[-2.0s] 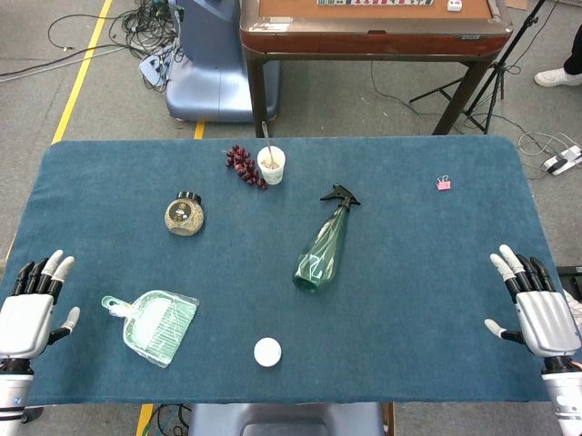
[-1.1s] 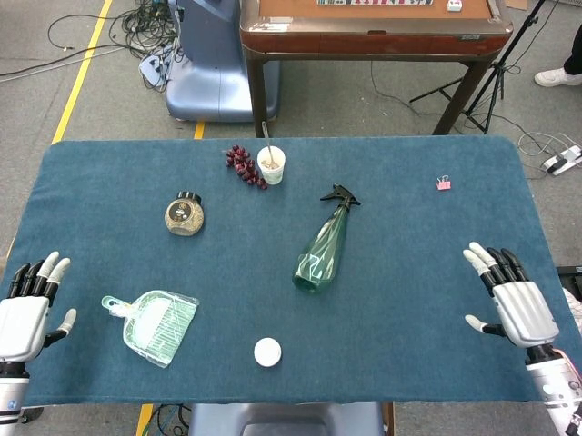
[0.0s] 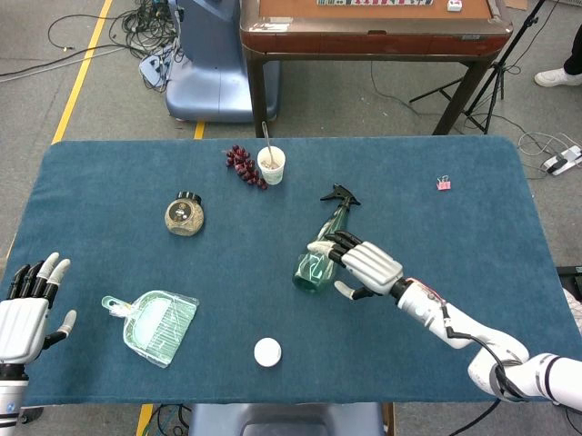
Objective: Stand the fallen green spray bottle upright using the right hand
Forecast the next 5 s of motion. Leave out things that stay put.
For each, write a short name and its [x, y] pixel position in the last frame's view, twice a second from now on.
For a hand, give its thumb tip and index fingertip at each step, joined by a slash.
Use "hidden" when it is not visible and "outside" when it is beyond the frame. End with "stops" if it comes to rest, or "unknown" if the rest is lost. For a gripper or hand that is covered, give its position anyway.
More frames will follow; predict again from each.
green spray bottle: [325, 245] [325, 245] [327, 243] [340, 245] [355, 242] [365, 231] [363, 243] [364, 241] [365, 241] [364, 246] [364, 249]
left robot hand: [73, 312]/[67, 261] [73, 314]/[67, 263] [71, 314]/[65, 263] [72, 314]/[67, 262] [73, 313]/[69, 262] [71, 314]/[66, 262] [69, 314]/[64, 263] [67, 316]/[60, 265] [64, 317]/[57, 265] stops
right robot hand: [336, 283]/[309, 247] [312, 279]/[287, 256] [308, 285]/[287, 267] [340, 289]/[325, 279] [380, 285]/[368, 279] [393, 267]/[381, 257] [366, 260]/[353, 243] [362, 245]/[345, 227] [355, 239]/[338, 222] [338, 254]/[320, 239] [327, 266]/[309, 247]

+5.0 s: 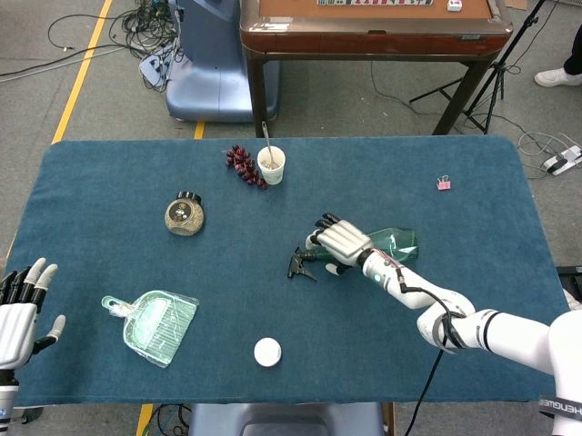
green spray bottle: [364, 249] [364, 249] [364, 249] [366, 244] [365, 245] [350, 241] [348, 233] [337, 228] [334, 231] [343, 232] [345, 233]
right robot hand: [327, 266]/[309, 247] [345, 263]/[320, 233] [344, 271]/[317, 242] [339, 268]/[317, 243] [334, 263]/[318, 242] [334, 249]/[324, 225] [337, 234]/[331, 206] [332, 231]/[326, 199] [332, 235]/[328, 202] [339, 240]/[336, 199] [346, 245]/[347, 187]

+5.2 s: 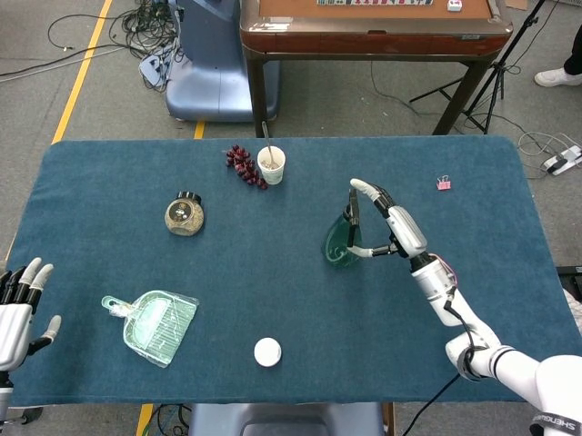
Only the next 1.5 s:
left robot hand: [57, 317]/[51, 266] [62, 316]/[57, 264] [69, 313]/[66, 262] [71, 312]/[66, 262]
right robot hand: [349, 248]/[352, 182] [390, 265]/[387, 201] [445, 286]/[453, 220] [476, 308]/[493, 242]

